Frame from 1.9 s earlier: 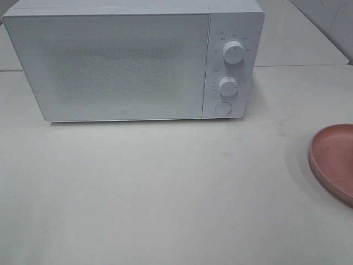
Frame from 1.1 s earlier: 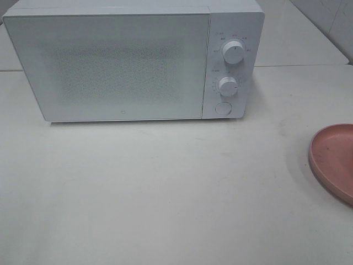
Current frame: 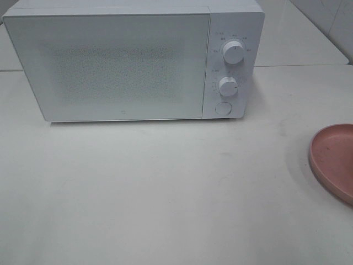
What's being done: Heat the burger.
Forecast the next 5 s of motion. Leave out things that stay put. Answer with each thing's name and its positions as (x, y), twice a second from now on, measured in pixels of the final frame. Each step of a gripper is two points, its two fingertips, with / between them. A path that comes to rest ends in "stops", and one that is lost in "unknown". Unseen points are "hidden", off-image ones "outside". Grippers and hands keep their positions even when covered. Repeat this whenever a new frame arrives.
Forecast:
black robot gripper: outside outside outside outside (301, 75)/(298, 82) (272, 87)/(269, 95) (247, 94)/(245, 101) (235, 94)/(232, 101) (229, 99)/(227, 106) (237, 102)/(235, 109) (242, 111)/(242, 118)

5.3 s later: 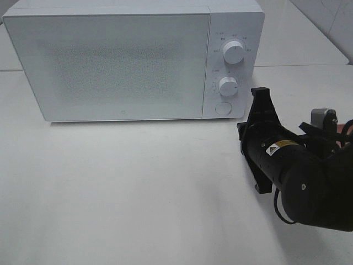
white microwave door: (113, 67) (113, 67) (113, 67) (113, 67) (113, 67) (111, 73) (97, 100) (76, 119) (67, 126) stops
black robot gripper: (240, 124)/(241, 130) (234, 117)/(234, 123) (227, 110)/(227, 115) (224, 107)/(224, 112) (222, 105)/(222, 110) (222, 105)/(222, 110) (222, 105)/(222, 110) (222, 104)/(222, 109) (218, 109)/(217, 115) (211, 119)/(209, 125) (212, 134)/(208, 140)

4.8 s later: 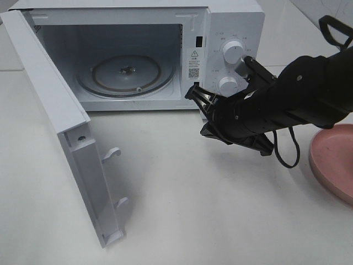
pink plate: (352, 165) (352, 165) (352, 165) (352, 165) (352, 165) (352, 165) (352, 165) (352, 165) (352, 165) (352, 161) (352, 155)
black robot gripper: (208, 126)/(204, 132) (218, 147)/(213, 152) (245, 163)/(239, 168) (294, 162)/(271, 173) (306, 163)/(282, 177) (319, 165)/(293, 181) (325, 169)/(296, 188) (323, 173)/(316, 181) (323, 173)/(316, 181) (329, 174)/(323, 182) (332, 170)/(326, 177)

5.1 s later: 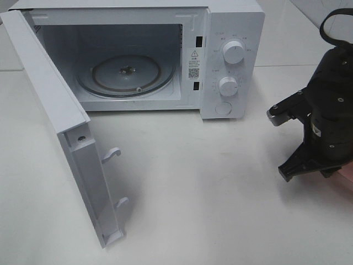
pink plate: (352, 153) (352, 150) (350, 152) (333, 156) (308, 155) (282, 151) (248, 152) (223, 152) (212, 143) (200, 137) (197, 132)
burger: hidden hidden hidden hidden (320, 123) (292, 118) (246, 117) (215, 116) (202, 109) (190, 105) (189, 101)
black robot gripper: (332, 169)/(326, 176) (333, 170)/(327, 177) (333, 180)/(328, 189) (324, 181)/(321, 190) (314, 173)/(311, 186) (294, 167)/(294, 181) (266, 166)/(266, 179) (248, 163)/(249, 176) (242, 153)/(243, 165) (239, 143)/(240, 154) (244, 135)/(244, 146)

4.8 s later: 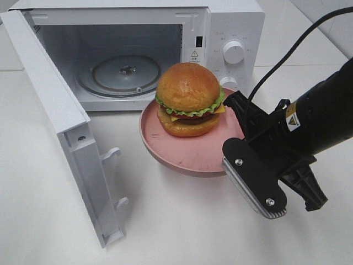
pink plate: (197, 131) (197, 134) (179, 125) (160, 116) (147, 109) (136, 103) (126, 91) (122, 79) (126, 75) (130, 73) (130, 72)
burger: (189, 99) (188, 103) (172, 95) (155, 87) (143, 84) (132, 78) (121, 68) (119, 56) (123, 51) (126, 50) (127, 50)
black robot gripper: (243, 135)/(243, 145) (245, 136)/(245, 147) (223, 126)/(223, 136) (200, 116)/(200, 126) (181, 109)/(181, 118) (165, 103)/(165, 112) (151, 92)/(151, 100) (146, 81)/(146, 89) (145, 78)/(145, 86) (146, 77)/(146, 84) (147, 72)/(145, 88)

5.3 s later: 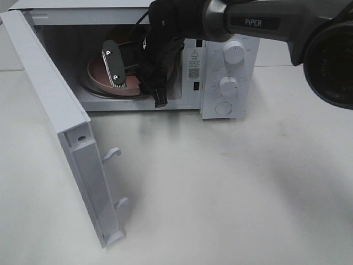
black robot gripper: (147, 68)/(145, 90) (159, 72)/(156, 100) (170, 76)/(167, 110) (190, 90)/(184, 121) (221, 115)/(208, 140) (270, 151)/(248, 167) (336, 190)/(308, 198) outside outside outside outside

